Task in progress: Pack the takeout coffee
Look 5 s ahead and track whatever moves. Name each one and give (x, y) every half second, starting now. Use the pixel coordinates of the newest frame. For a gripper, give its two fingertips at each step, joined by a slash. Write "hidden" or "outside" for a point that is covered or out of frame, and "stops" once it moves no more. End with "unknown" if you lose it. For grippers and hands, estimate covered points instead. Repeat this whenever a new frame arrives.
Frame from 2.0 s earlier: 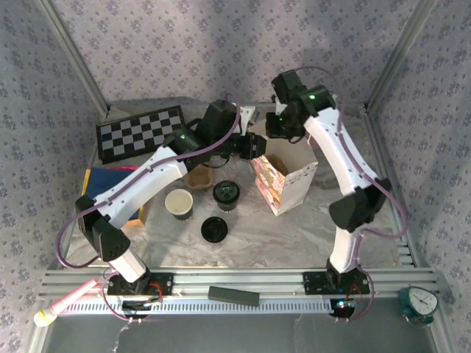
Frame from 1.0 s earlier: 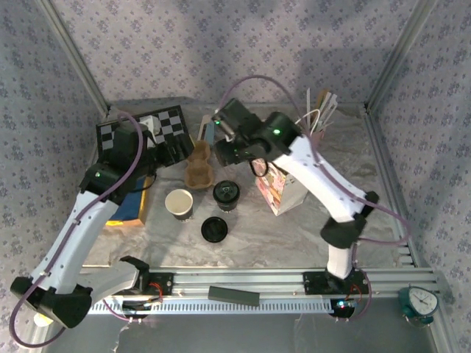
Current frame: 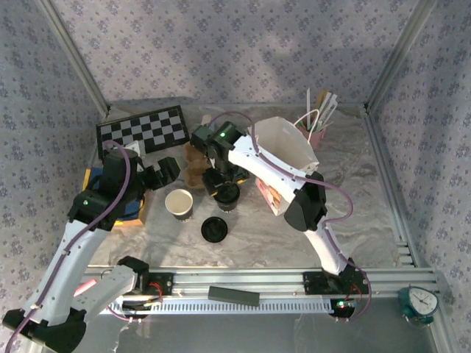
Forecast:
black lidded coffee cup: (227, 196) (227, 196) (227, 196) (227, 196) (227, 197) (228, 198) (226, 195) (227, 183) (235, 183) (245, 188) (266, 173)
robot's left gripper: (149, 176)/(174, 165) (148, 176)/(174, 165) (148, 176)/(173, 165) (149, 176)/(173, 165) (150, 176)/(175, 165) (150, 176)/(175, 165) (150, 176)/(175, 165) (154, 174)/(178, 163) (161, 171)/(184, 159) (172, 167)/(195, 157) (185, 161)/(208, 153)
robot's right gripper: (216, 192)/(238, 182) (216, 195)/(238, 186) (218, 197)/(238, 188) (218, 197)/(237, 188) (217, 196)/(237, 187) (219, 198)/(238, 189) (219, 196)/(237, 189) (218, 183)/(237, 176) (224, 182)/(243, 173) (241, 191)/(261, 183) (270, 191)/(292, 185)

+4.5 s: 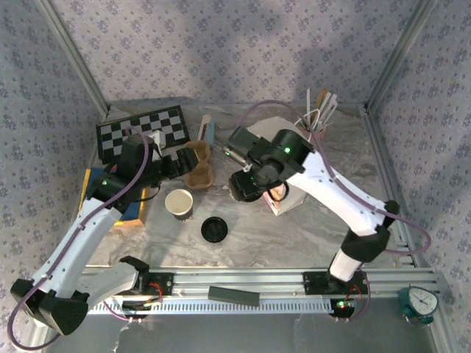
black lidded coffee cup: (245, 188) (266, 173) (287, 158) (290, 157) (287, 159) (286, 162) (287, 168) (286, 170) (283, 173) stops
robot's left gripper: (171, 168)/(194, 157) (185, 161)/(208, 153) (191, 159)/(214, 151) (196, 158)/(219, 152) (195, 161)/(219, 156) (197, 161)/(221, 157) stops
robot's right gripper: (240, 191)/(261, 182) (269, 191)/(291, 185) (296, 163)/(318, 163) (291, 148)/(312, 150) (282, 149)/(301, 149) (279, 161)/(298, 159) (279, 168)/(298, 165) (279, 173)/(298, 169) (276, 175)/(294, 171) stops

